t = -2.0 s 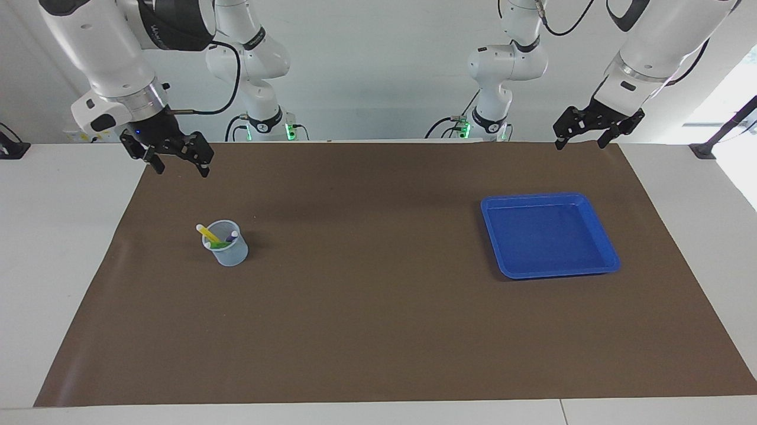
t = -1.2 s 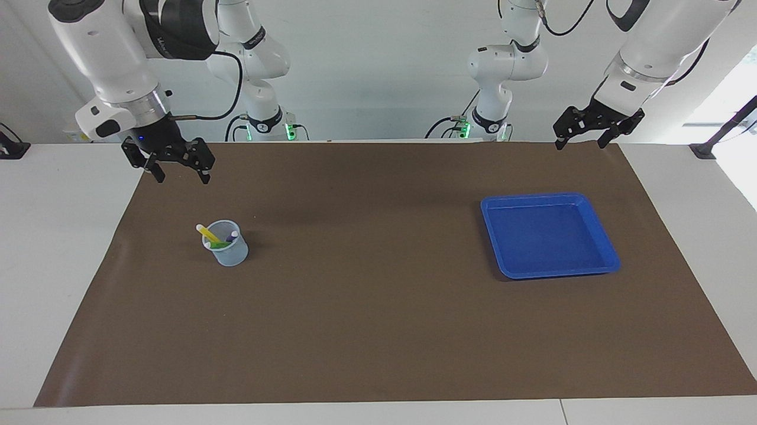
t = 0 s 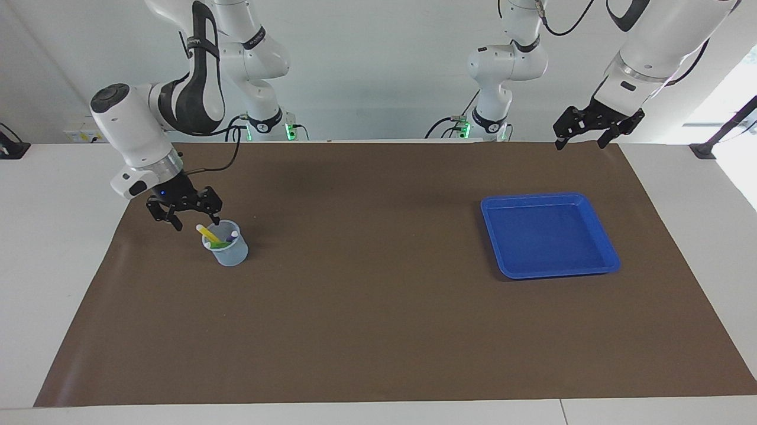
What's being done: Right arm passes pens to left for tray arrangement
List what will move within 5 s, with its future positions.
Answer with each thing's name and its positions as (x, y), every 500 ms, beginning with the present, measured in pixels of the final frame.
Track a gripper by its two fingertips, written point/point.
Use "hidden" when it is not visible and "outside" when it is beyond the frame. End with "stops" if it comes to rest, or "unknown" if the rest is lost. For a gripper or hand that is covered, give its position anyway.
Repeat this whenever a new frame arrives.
yellow pen: (213, 238) (213, 238) (213, 238) (208, 234) (225, 213) (302, 198) (375, 183) (416, 173) (443, 161) (451, 155) (455, 155)
robot's left gripper: (561, 146)/(600, 144) (561, 146)/(600, 144) (561, 146)/(600, 144) (562, 144)/(601, 142) (567, 139)/(606, 136) (562, 144)/(593, 137) (552, 162)/(554, 144) (515, 166)/(502, 139) (490, 169)/(471, 140) (475, 169)/(457, 141) (471, 172)/(454, 146)
robot's right gripper: (182, 229)/(217, 224) (190, 235)/(216, 231) (201, 235)/(208, 233) (194, 231)/(201, 230) (201, 202)/(207, 201) (282, 187)/(288, 188) (359, 171)/(363, 173) (404, 164)/(407, 167) (425, 153)/(428, 156) (431, 147)/(435, 150) (432, 146)/(435, 150)

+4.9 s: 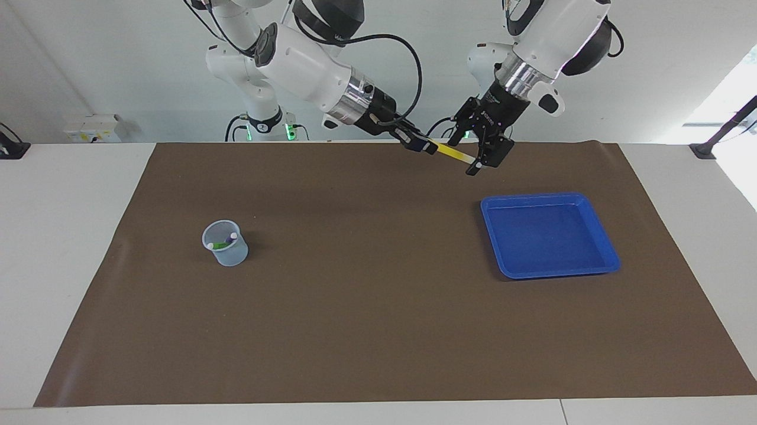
yellow pen: (455, 155) (453, 156) (453, 155) (460, 159) (487, 171) (513, 185) (529, 205) (532, 227) (531, 235) (526, 240) (526, 240)
robot's left gripper: (471, 172)/(454, 146) (460, 167)/(455, 158) (459, 165)/(455, 159) (462, 166)/(458, 161) (490, 176)/(486, 171) (522, 195)/(521, 191) (532, 216)/(536, 213) (533, 240)/(538, 239) (531, 245)/(536, 244) (527, 244)/(538, 243) (523, 244)/(543, 241)
robot's right gripper: (432, 146)/(435, 150) (433, 148)/(436, 152) (433, 149)/(436, 152) (423, 143)/(437, 159) (368, 159)/(389, 175) (282, 179)/(315, 187) (203, 203)/(242, 205) (192, 236)/(228, 237) (192, 243)/(222, 245) (201, 245)/(225, 248) (208, 247)/(220, 249)

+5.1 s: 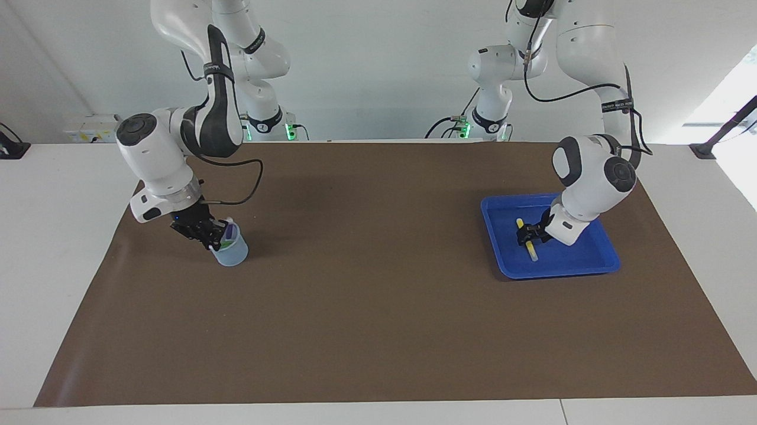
green pen: (226, 244) (218, 239) (210, 202) (281, 200) (364, 196) (418, 182) (445, 165) (451, 160) stops
robot's left gripper: (523, 244)/(544, 241) (527, 239)/(550, 236) (534, 214)/(560, 205) (529, 180)/(543, 162) (511, 171)/(502, 145) (482, 163)/(458, 138) (461, 153)/(435, 131) (463, 172)/(439, 149) (461, 175)/(442, 156) (461, 175)/(449, 162) (460, 173)/(450, 163)
robot's right gripper: (211, 248)/(218, 249) (203, 242)/(209, 243) (190, 203)/(197, 203) (262, 200)/(267, 202) (341, 195)/(344, 197) (395, 183)/(398, 186) (420, 167)/(423, 169) (426, 162)/(430, 165) stops

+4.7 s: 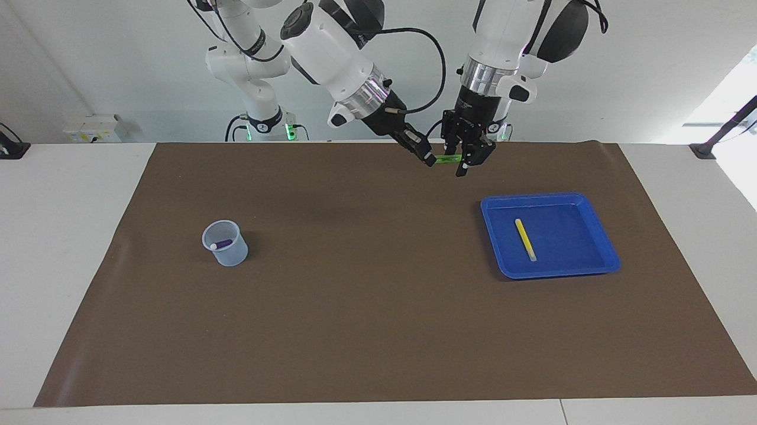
green pen: (453, 159) (455, 160) (456, 161) (462, 163) (503, 175) (546, 189) (565, 206) (561, 230) (558, 242) stops
robot's left gripper: (461, 175)/(449, 162) (455, 170)/(451, 165) (456, 169)/(452, 165) (465, 172)/(461, 167) (502, 183)/(498, 178) (552, 198)/(551, 193) (567, 211)/(570, 207) (556, 239)/(561, 237) (555, 248)/(560, 247) (551, 248)/(567, 246) (548, 248)/(576, 244)
robot's right gripper: (429, 160)/(433, 163) (430, 163)/(434, 165) (430, 162)/(434, 165) (405, 164)/(424, 175) (319, 187)/(349, 197) (238, 211)/(273, 214) (200, 235)/(235, 238) (201, 246)/(234, 247) (200, 249)/(230, 249) (212, 250)/(218, 250) (207, 244)/(214, 244)

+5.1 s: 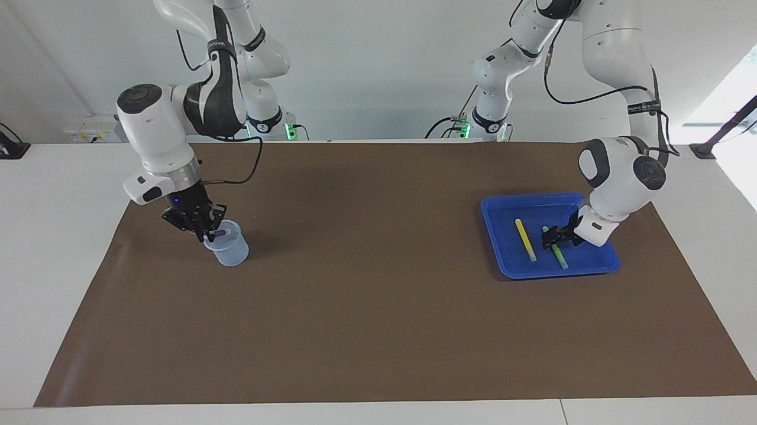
purple pen: (220, 234) (240, 212) (307, 200) (397, 183) (431, 165) (448, 157) (452, 162) stops
robot's left gripper: (548, 247)/(576, 244) (567, 231)/(595, 225) (560, 204)/(579, 189) (527, 189)/(526, 162) (510, 169)/(490, 141) (481, 145)/(458, 120) (465, 156)/(443, 132) (465, 163)/(443, 139) (466, 171)/(444, 147) (459, 170)/(448, 158) (459, 168)/(454, 164)
robot's right gripper: (204, 240)/(211, 240) (209, 209)/(217, 210) (286, 203)/(292, 205) (375, 187)/(379, 189) (411, 166)/(415, 168) (424, 163)/(428, 165) stops

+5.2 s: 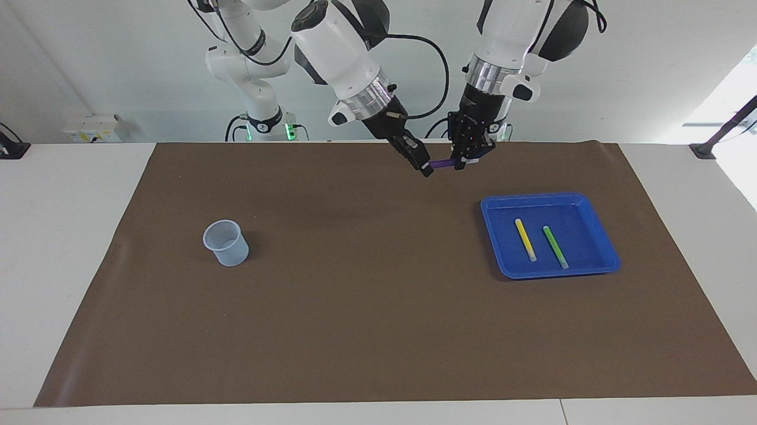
purple pen: (453, 163) (472, 169) (533, 181) (567, 187) (574, 203) (572, 222) (570, 232) stops
robot's left gripper: (459, 168)/(455, 164) (477, 174)/(473, 170) (541, 188)/(539, 184) (572, 194)/(573, 190) (576, 214)/(580, 212) (573, 232)/(578, 231) (572, 237)/(577, 236) (565, 238)/(590, 233) (573, 234)/(602, 229) (570, 231)/(601, 227) (567, 213)/(599, 208)
robot's right gripper: (421, 168)/(429, 174) (335, 198)/(362, 210) (257, 217)/(288, 223) (191, 225)/(227, 229) (164, 203)/(204, 208) (161, 178)/(203, 182) (167, 164)/(209, 168) (169, 159)/(210, 164) stops

